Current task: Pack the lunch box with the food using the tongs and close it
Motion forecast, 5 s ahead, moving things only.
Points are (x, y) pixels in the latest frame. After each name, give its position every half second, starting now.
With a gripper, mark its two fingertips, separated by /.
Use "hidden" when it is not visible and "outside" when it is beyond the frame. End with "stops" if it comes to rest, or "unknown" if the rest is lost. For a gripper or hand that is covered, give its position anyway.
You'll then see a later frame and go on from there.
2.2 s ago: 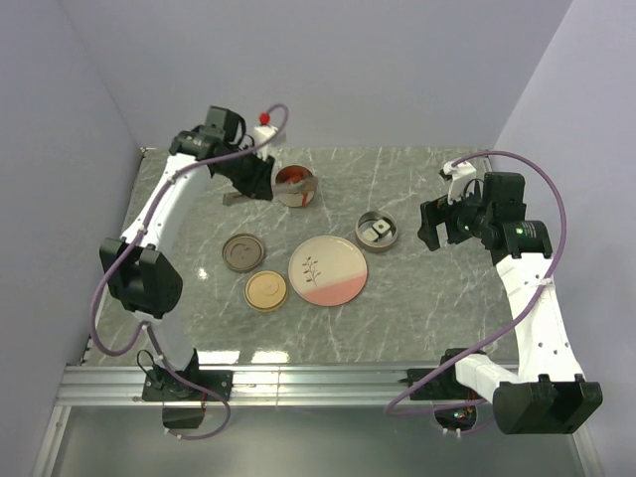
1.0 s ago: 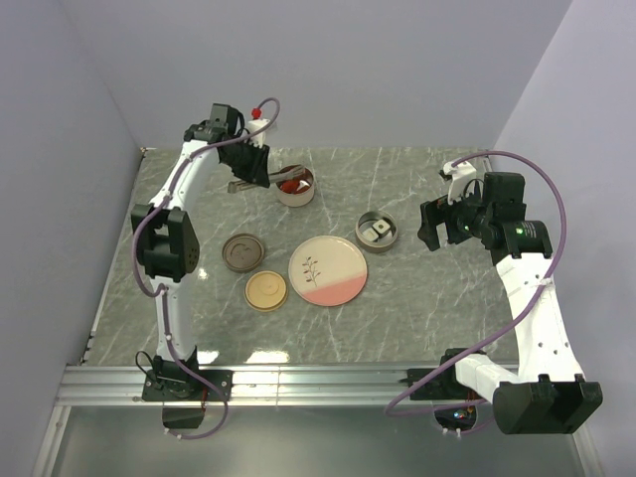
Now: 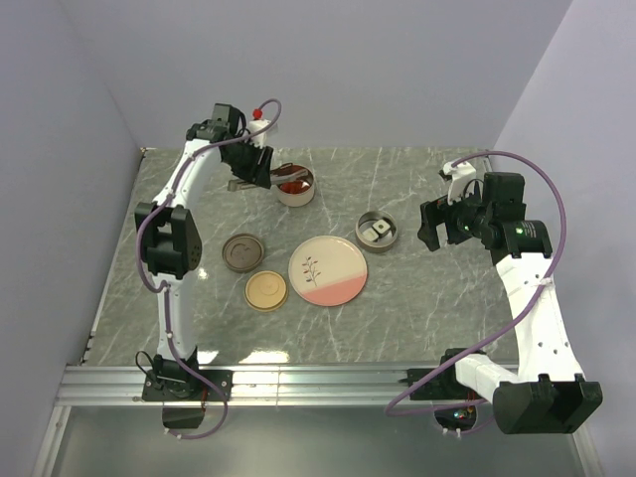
metal tongs: (269, 179) (256, 156) (208, 174) (197, 211) (196, 228) (198, 232) (200, 235) stops
robot's left gripper: (259, 181)/(271, 187) (244, 158)/(258, 165) (191, 183)/(205, 185) (187, 218)/(202, 220) (184, 232)/(204, 236) (180, 232)/(206, 238) (193, 209)/(212, 228) (232, 253)/(232, 276) (239, 256)/(236, 271) (238, 266)/(237, 273) (238, 269)/(238, 270)
robot's right gripper: (419, 234)/(450, 219) (419, 234)/(450, 219) (415, 245)/(445, 232) (412, 248)/(441, 236) (410, 254)/(438, 243) (409, 250)/(437, 239) (409, 249)/(437, 238) (416, 242)/(446, 232) stops

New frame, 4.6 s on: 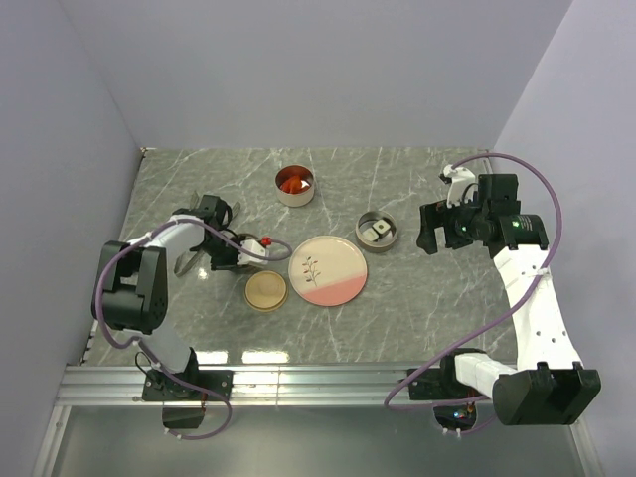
brown round lid with handle: (243, 251) (242, 249) (241, 248) (259, 213) (276, 195) (292, 188) (304, 187) (311, 184) (311, 182) stops
robot's left gripper: (238, 266)/(237, 272) (238, 269)/(238, 270) (239, 269)/(238, 270) (253, 234)/(253, 234) (281, 212)/(281, 212) (288, 201)/(288, 201) (303, 210)/(303, 210) (307, 205)/(307, 205) stops
robot's right gripper: (419, 242)/(450, 232) (419, 242)/(450, 233) (417, 245)/(449, 236) (417, 223)/(449, 212) (403, 187)/(431, 176) (386, 164)/(402, 168) (346, 160)/(354, 175) (325, 165)/(330, 180) (313, 168)/(317, 186) (318, 172)/(324, 184) (331, 185)/(338, 191)

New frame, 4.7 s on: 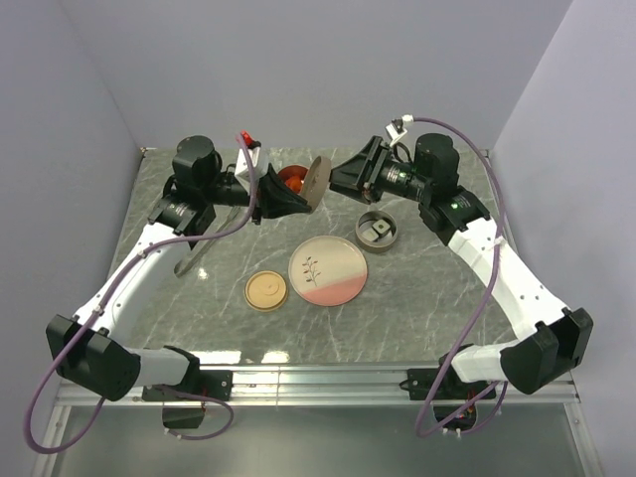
brown round lid with handle: (316, 184) (316, 180) (315, 176) (315, 173) (315, 174) (314, 178) (317, 180) (317, 170) (311, 152) (306, 140) (309, 138)
robot's left gripper: (310, 207)/(310, 207) (311, 200)/(311, 200) (311, 196)/(311, 196) (310, 198)/(310, 198) (309, 203)/(309, 203) (310, 207)/(310, 207) (311, 207)/(311, 207) (313, 198)/(313, 198) (309, 179)/(309, 179) (304, 161)/(304, 161) (309, 163)/(309, 163)
robot's right gripper: (324, 175)/(331, 184) (333, 191)/(341, 196) (337, 149)/(342, 165) (327, 153)/(331, 168) (322, 162)/(325, 177) (316, 168)/(320, 181) (323, 170)/(331, 174) (334, 184)/(344, 187) (359, 130)/(364, 139) (343, 128)/(344, 138) (326, 136)/(326, 147)

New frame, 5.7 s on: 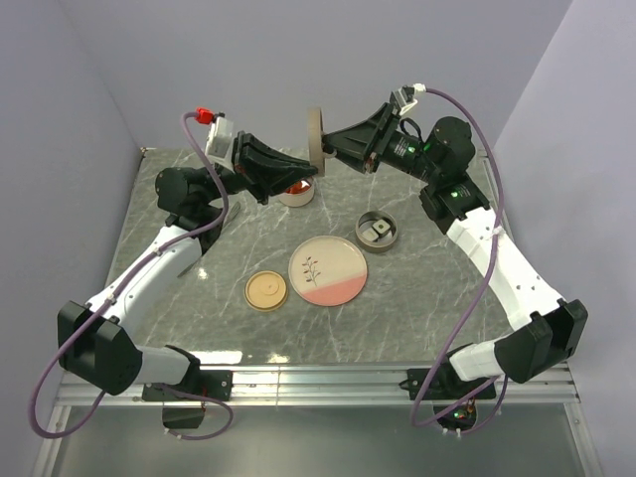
brown round lid with handle: (316, 142) (318, 146) (324, 153) (347, 169) (368, 197) (378, 214) (381, 219) (381, 222) stops
robot's left gripper: (316, 167)/(316, 167) (319, 172)/(319, 172) (313, 159)/(315, 180) (255, 130)/(279, 148) (241, 155)/(268, 165) (236, 165)/(264, 173) stops
robot's right gripper: (322, 137)/(323, 146) (323, 139)/(323, 141) (328, 145)/(328, 145) (351, 156)/(351, 156) (368, 192)/(368, 192) (376, 207)/(376, 207) (377, 213)/(377, 213) (375, 214)/(375, 214) (373, 218)/(373, 218) stops

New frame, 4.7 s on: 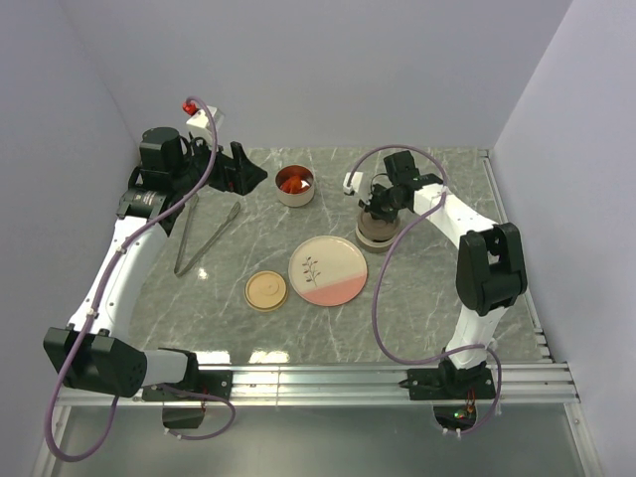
brown round lid with handle: (379, 225) (378, 227) (377, 229) (376, 229) (376, 227) (393, 223) (409, 223) (415, 226) (422, 230) stops
brown steel container with sushi: (377, 232) (377, 232) (377, 232) (376, 232) (376, 230) (393, 227) (408, 227) (414, 230) (421, 233) stops
robot's right gripper: (373, 216)/(373, 216) (372, 221)/(372, 221) (372, 221)/(372, 221) (371, 222)/(371, 222) (372, 218)/(372, 218) (394, 214)/(394, 214) (416, 217)/(416, 217) (425, 218)/(425, 218) (428, 227)/(436, 227) (425, 232)/(438, 230) (415, 232)/(426, 231)

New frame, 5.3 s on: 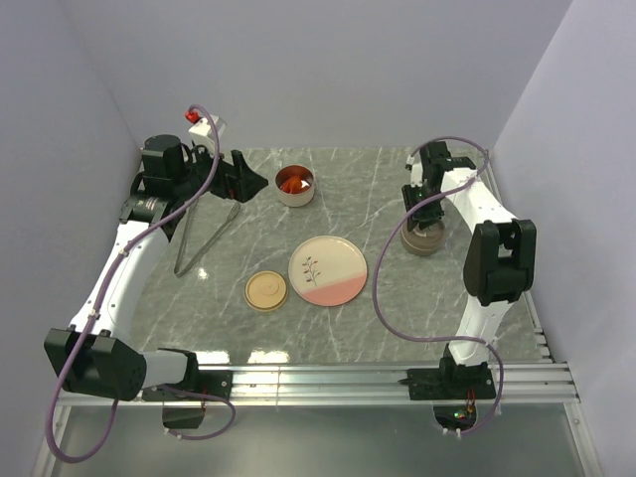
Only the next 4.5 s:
tan round lid: (266, 291) (266, 291) (266, 291) (266, 291) (266, 291) (265, 290) (274, 289) (287, 289) (294, 290) (294, 290)
robot's left gripper: (240, 171)/(267, 181) (240, 169)/(267, 175) (244, 204)/(266, 216) (241, 265)/(250, 278) (250, 269)/(258, 280) (254, 274)/(255, 276) (264, 272)/(264, 272) (288, 267)/(288, 267) (297, 280)/(297, 280) (299, 281)/(299, 281)
robot's right gripper: (409, 230)/(420, 229) (401, 226)/(411, 225) (387, 211)/(405, 207) (373, 232)/(393, 223) (376, 227)/(397, 219) (377, 227)/(398, 219) (379, 226)/(398, 212) (353, 262)/(356, 230) (316, 295)/(308, 272) (307, 283)/(304, 275)

